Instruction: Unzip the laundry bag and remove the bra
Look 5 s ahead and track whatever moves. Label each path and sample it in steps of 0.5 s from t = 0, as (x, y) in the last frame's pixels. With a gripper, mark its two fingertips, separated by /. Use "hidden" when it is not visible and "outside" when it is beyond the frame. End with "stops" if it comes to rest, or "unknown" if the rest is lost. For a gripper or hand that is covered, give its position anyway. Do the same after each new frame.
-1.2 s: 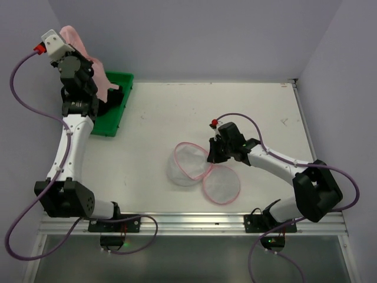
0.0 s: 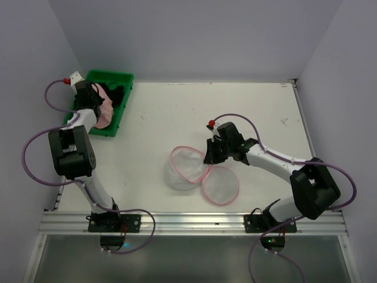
white mesh laundry bag with pink trim: (201, 175) (201, 174) (202, 172) (203, 172) (202, 172) (201, 168) (208, 164) (213, 164) (211, 165) stops
robot's left gripper: (96, 98)/(96, 98) (89, 117)/(101, 105) (86, 97)/(102, 85) (146, 145)/(161, 140) (166, 167)/(176, 166) (168, 165)/(168, 165) (185, 157)/(185, 157) (199, 161)/(199, 161) (196, 164)/(196, 164) (179, 165)/(186, 163) (153, 161)/(170, 155)
robot's right gripper: (205, 161)/(205, 161) (204, 160)/(204, 160) (202, 154)/(205, 153) (212, 149)/(228, 148) (228, 170)/(244, 178) (231, 174)/(232, 174) (234, 150)/(235, 150) (208, 154)/(208, 154) (195, 163)/(195, 163) (192, 168)/(192, 168) (190, 163)/(198, 164)

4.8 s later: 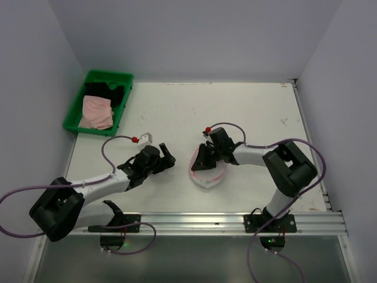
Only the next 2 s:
robot's left gripper: (159, 165)/(174, 159) (151, 151)/(169, 146) (125, 129)/(144, 121) (73, 123)/(99, 116) (56, 144)/(82, 135)
robot's right gripper: (192, 168)/(193, 169) (188, 150)/(205, 150) (232, 116)/(252, 120) (294, 132)/(318, 138) (302, 154)/(329, 158)

